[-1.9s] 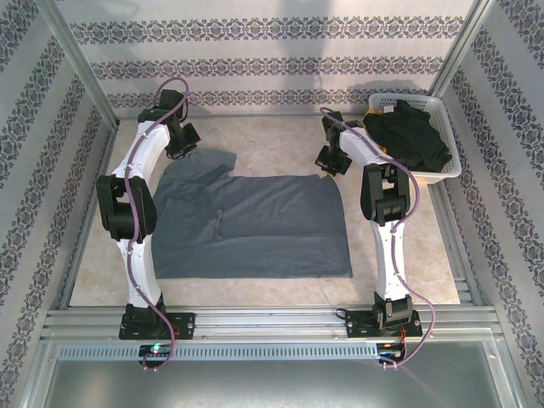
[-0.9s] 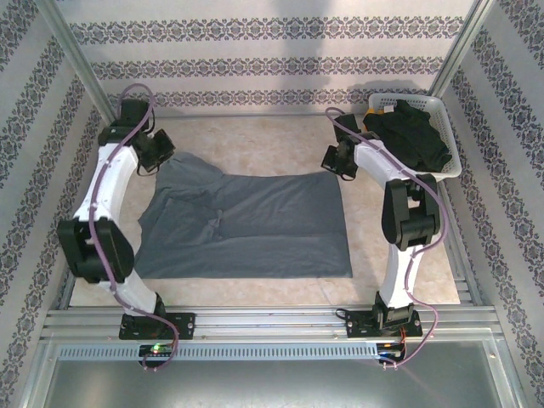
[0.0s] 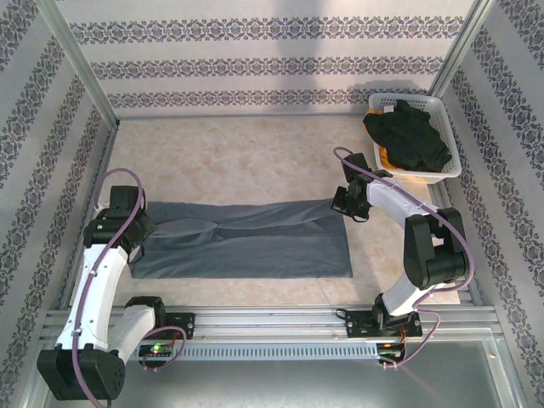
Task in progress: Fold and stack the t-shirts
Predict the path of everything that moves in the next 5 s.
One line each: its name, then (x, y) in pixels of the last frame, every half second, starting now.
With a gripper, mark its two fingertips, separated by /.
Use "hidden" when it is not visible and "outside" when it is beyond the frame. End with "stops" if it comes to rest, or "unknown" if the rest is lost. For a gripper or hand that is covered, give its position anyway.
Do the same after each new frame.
grey-blue t-shirt: (242, 241) (242, 241) (242, 241) (242, 241) (243, 242) (243, 242) (243, 242) (243, 242) (243, 238) (245, 222) (248, 210)
robot's left gripper: (139, 231)/(139, 231) (139, 234)/(139, 234) (143, 242)/(143, 242) (146, 247)/(146, 247) (151, 255)/(151, 255) (153, 263)/(153, 263) (154, 264)/(168, 248) (164, 212)/(168, 206) (153, 217)/(156, 211) (159, 200)/(163, 192) (170, 191)/(179, 179)
robot's right gripper: (342, 211)/(343, 211) (348, 208)/(349, 208) (346, 230)/(347, 230) (348, 230)/(349, 231) (348, 235)/(349, 235) (349, 231)/(353, 233) (340, 223)/(344, 225) (326, 222)/(330, 225) (330, 225)/(334, 228) (330, 198)/(334, 202) (321, 171)/(331, 178)

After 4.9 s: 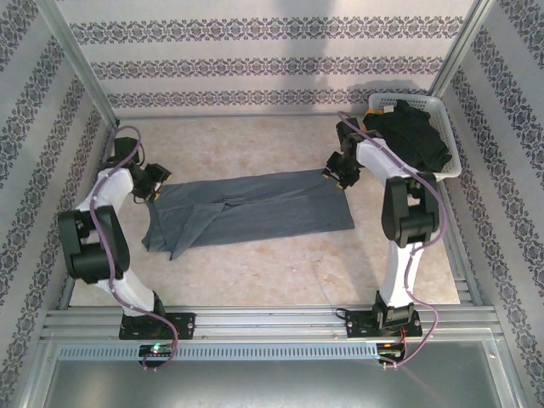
robot's left gripper: (159, 192)/(168, 179) (191, 199)/(199, 191) (195, 205)/(203, 199) (200, 203)/(200, 203) (216, 208)/(216, 208) (226, 229)/(237, 223) (166, 233)/(179, 222) (165, 237)/(174, 229) (169, 231)/(170, 231) (161, 209)/(161, 209) (157, 209)/(158, 208)
robot's right gripper: (328, 177)/(337, 184) (274, 178)/(285, 184) (271, 182)/(281, 188) (271, 184)/(281, 189) (275, 189)/(285, 195) (284, 195)/(294, 201) (262, 205)/(272, 209) (254, 203)/(264, 206) (253, 203)/(263, 206) (257, 199)/(267, 202) (267, 196)/(276, 200)

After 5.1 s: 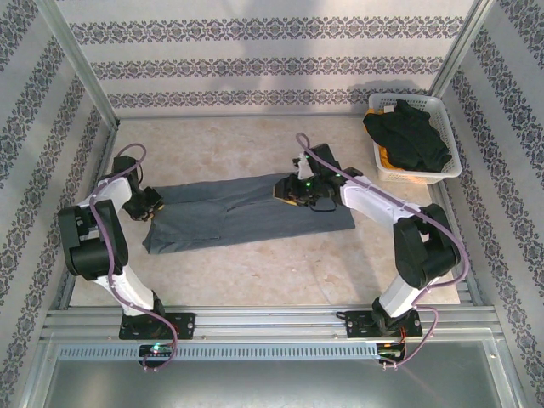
grey-blue t-shirt: (249, 209) (249, 209) (250, 210) (258, 216) (286, 213) (283, 207) (283, 206) (283, 206) (282, 208) (281, 199) (281, 180)
robot's left gripper: (153, 213)/(160, 207) (180, 228)/(185, 221) (192, 258)/(196, 250) (193, 236)/(198, 230) (234, 164)/(238, 158) (242, 160)/(251, 151) (239, 255)/(252, 247) (257, 290)/(268, 286) (259, 289)/(259, 289) (265, 246)/(265, 246) (254, 190)/(254, 190)
robot's right gripper: (275, 195)/(283, 198) (314, 184)/(316, 185) (320, 187)/(325, 188) (327, 216)/(334, 216) (313, 262)/(320, 263) (296, 239)/(308, 245) (325, 268)/(340, 273) (320, 275)/(330, 278) (324, 281)/(324, 281) (317, 249)/(317, 249) (311, 192)/(311, 192)

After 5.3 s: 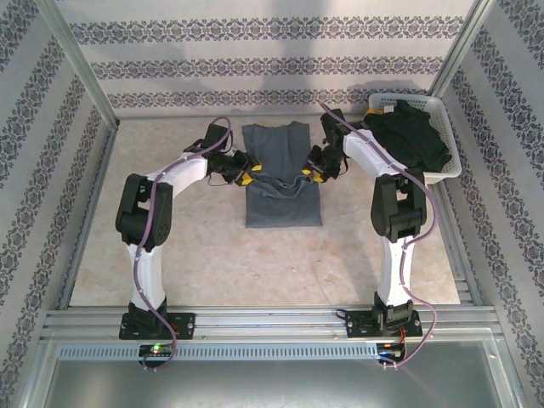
grey-blue t-shirt: (281, 176) (281, 176) (281, 172) (276, 158) (268, 163) (266, 173) (264, 182) (264, 175) (264, 173) (261, 170) (226, 159)
robot's left gripper: (252, 177)/(259, 168) (242, 221)/(251, 209) (253, 226)/(257, 220) (251, 172)/(251, 172) (239, 213)/(239, 213) (232, 253)/(232, 253) (233, 198)/(233, 198) (229, 157)/(232, 146) (255, 194)/(262, 178) (272, 197)/(274, 184) (238, 177)/(238, 177)
robot's right gripper: (307, 173)/(314, 178) (318, 198)/(330, 205) (311, 220)/(319, 225) (308, 177)/(308, 177) (303, 205)/(303, 206) (301, 249)/(302, 250) (300, 187)/(301, 188) (285, 137)/(293, 145) (303, 148)/(313, 159) (311, 175)/(320, 185) (312, 176)/(320, 186)

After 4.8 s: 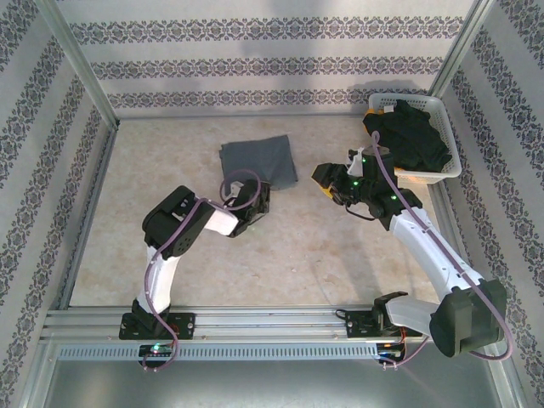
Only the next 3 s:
grey-blue t-shirt: (258, 166) (177, 150) (157, 144) stops
robot's left gripper: (267, 186)/(267, 186) (182, 168)/(182, 168) (158, 162)/(158, 162) (145, 171)/(150, 146) (133, 199)/(161, 179) (146, 212)/(175, 205) (150, 209)/(179, 205)
robot's right gripper: (312, 175)/(320, 185) (305, 178)/(313, 188) (289, 178)/(298, 186) (288, 159)/(304, 175) (346, 169)/(375, 181) (357, 196)/(388, 199) (361, 191)/(390, 195)

